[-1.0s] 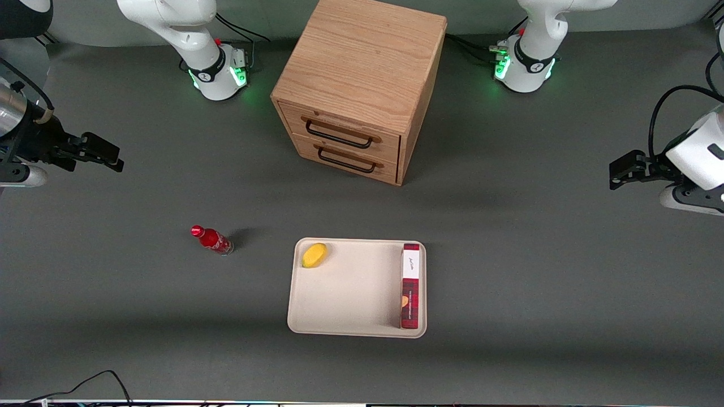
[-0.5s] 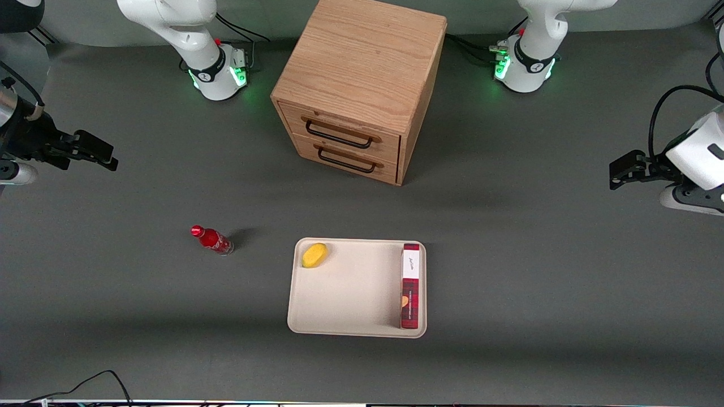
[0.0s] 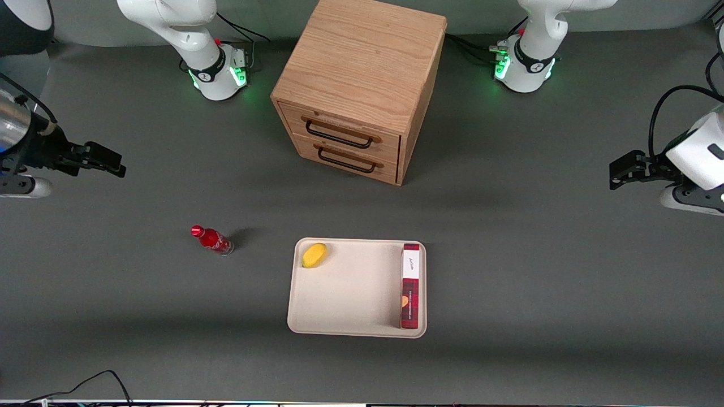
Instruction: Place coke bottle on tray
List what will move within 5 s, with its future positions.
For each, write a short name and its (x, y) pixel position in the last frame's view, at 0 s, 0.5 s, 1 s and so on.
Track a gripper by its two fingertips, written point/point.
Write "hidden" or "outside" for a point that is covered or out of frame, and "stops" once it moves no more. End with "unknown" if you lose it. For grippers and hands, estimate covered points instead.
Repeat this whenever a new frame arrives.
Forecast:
red coke bottle: (213, 240) (213, 240) (213, 240) (213, 240) (213, 240) (196, 227) (158, 205) (155, 197) (233, 230) (271, 284) (296, 295)
gripper: (81, 173)/(124, 174) (132, 212)/(169, 213) (169, 234)/(201, 233) (182, 235)/(207, 235) (192, 236)/(202, 235) (175, 226)/(187, 225) (112, 192)/(127, 192) (117, 191)/(131, 191) (208, 227)/(221, 225) (250, 281)/(263, 279) (277, 291)/(289, 288)

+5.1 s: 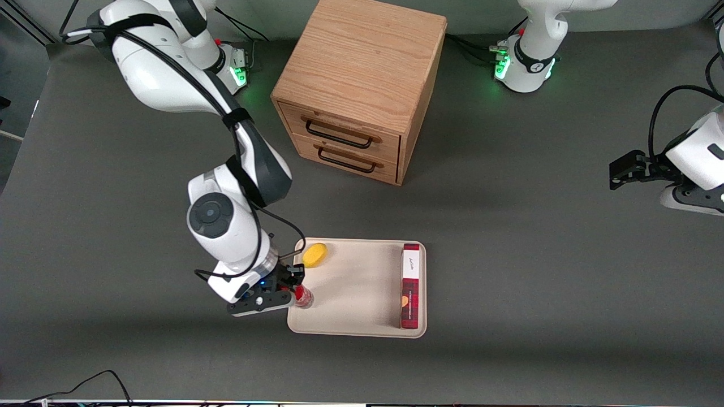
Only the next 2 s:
gripper: (280, 291)/(293, 288) (285, 294)/(296, 291) (284, 296)/(298, 293) (271, 298)/(306, 292) (247, 280)/(285, 275)

